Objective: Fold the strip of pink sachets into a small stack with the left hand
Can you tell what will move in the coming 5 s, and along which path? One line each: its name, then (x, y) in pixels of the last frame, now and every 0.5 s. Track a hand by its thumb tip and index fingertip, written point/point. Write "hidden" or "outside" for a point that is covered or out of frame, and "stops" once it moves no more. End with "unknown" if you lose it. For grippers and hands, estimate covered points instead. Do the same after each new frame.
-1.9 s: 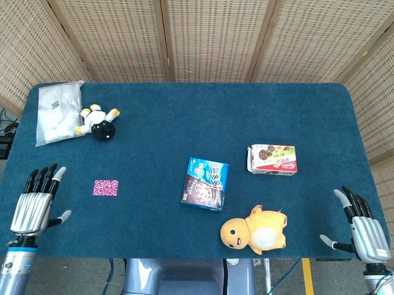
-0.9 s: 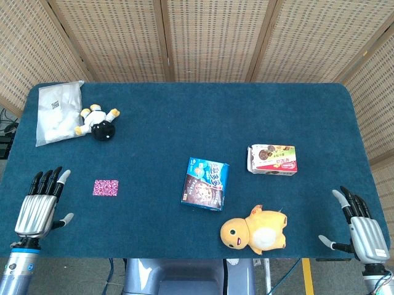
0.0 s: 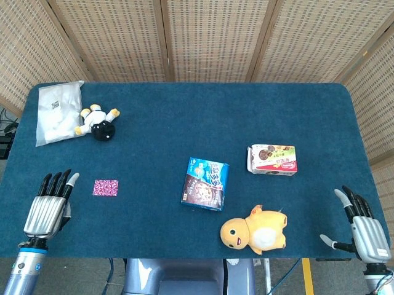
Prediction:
pink patterned sachet: (105, 187) (105, 187) (105, 187) (105, 187) (105, 187) (105, 187) (105, 187) (105, 187) (104, 187) (99, 187) (90, 188)
left robot hand: (68, 206)/(78, 174) (67, 202)/(78, 170) (74, 198)/(86, 170) (83, 196)/(94, 171) (92, 195)/(99, 181) (96, 195)/(102, 187) (98, 195)/(103, 189) (100, 195)/(105, 189) (98, 195)/(103, 188) (93, 195)/(97, 188) (83, 196)/(88, 189)

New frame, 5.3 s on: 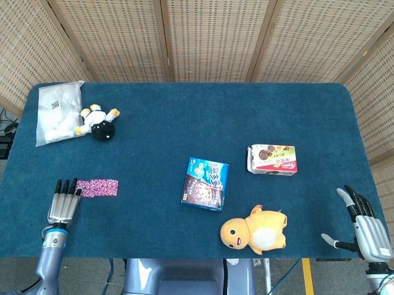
pink patterned sachet: (103, 187) (103, 187) (103, 187) (103, 187) (103, 187) (103, 187) (103, 187) (104, 188) (109, 191) (115, 195) (115, 200)
left robot hand: (76, 196)/(81, 189) (68, 196)/(71, 188) (66, 195)/(69, 185) (79, 194)/(84, 183) (94, 195)/(101, 181) (96, 195)/(101, 186) (98, 196)/(102, 187) (100, 197)/(105, 189) (106, 200)/(111, 192) (111, 204)/(117, 197) (109, 213)/(114, 206)

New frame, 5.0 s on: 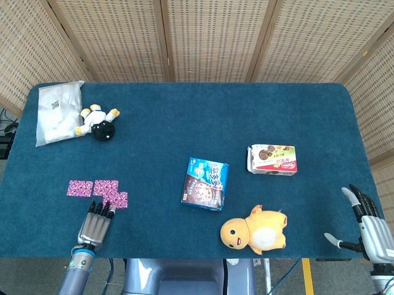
left robot hand: (109, 213)/(114, 206) (105, 214)/(110, 208) (101, 218)/(105, 212) (98, 218)/(104, 209) (94, 216)/(101, 190) (90, 204)/(95, 171) (91, 197)/(93, 168) (95, 197)/(96, 170) (97, 197)/(99, 172) stops

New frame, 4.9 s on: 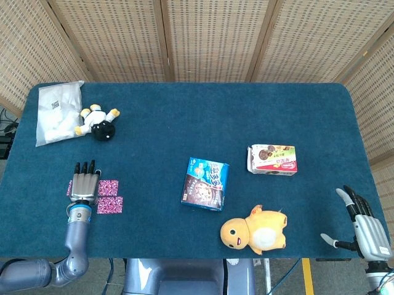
pink patterned sachet: (105, 187) (105, 187) (105, 187) (105, 188) (106, 188) (106, 188) (105, 189) (105, 188) (101, 185) (88, 185) (75, 187)
left robot hand: (97, 197)/(100, 173) (97, 196)/(100, 172) (99, 195)/(101, 171) (99, 195)/(102, 172) (100, 195)/(103, 174) (100, 196)/(103, 175) (100, 196)/(103, 175) (100, 195)/(102, 175) (95, 193)/(98, 172) (80, 193)/(83, 173) (67, 195)/(70, 175)

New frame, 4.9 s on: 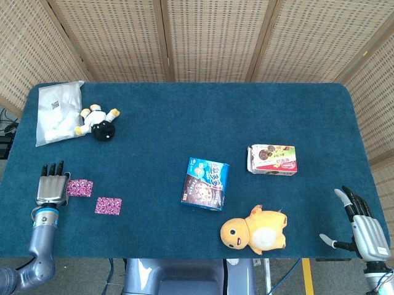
left robot hand: (67, 195)/(70, 175) (68, 194)/(71, 175) (70, 195)/(72, 175) (70, 195)/(73, 176) (70, 195)/(73, 175) (72, 195)/(74, 172) (82, 199)/(84, 173) (93, 215)/(97, 189) (96, 219)/(99, 193) (97, 218)/(100, 192) (101, 217)/(104, 190)

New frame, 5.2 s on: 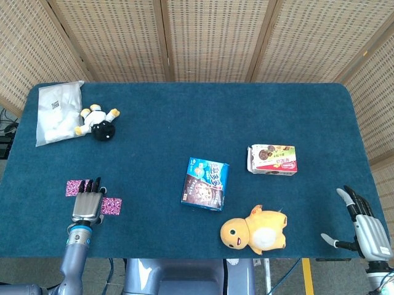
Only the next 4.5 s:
pink patterned sachet: (108, 206) (108, 206) (108, 206) (108, 206) (108, 206) (108, 206) (108, 206) (109, 206) (108, 205) (96, 196)
left robot hand: (102, 216)/(105, 190) (104, 215)/(107, 191) (105, 214)/(108, 192) (105, 214)/(108, 192) (105, 214)/(108, 192) (105, 214)/(108, 193) (105, 214)/(108, 193) (105, 214)/(109, 194) (105, 213)/(108, 192) (93, 205)/(96, 184)

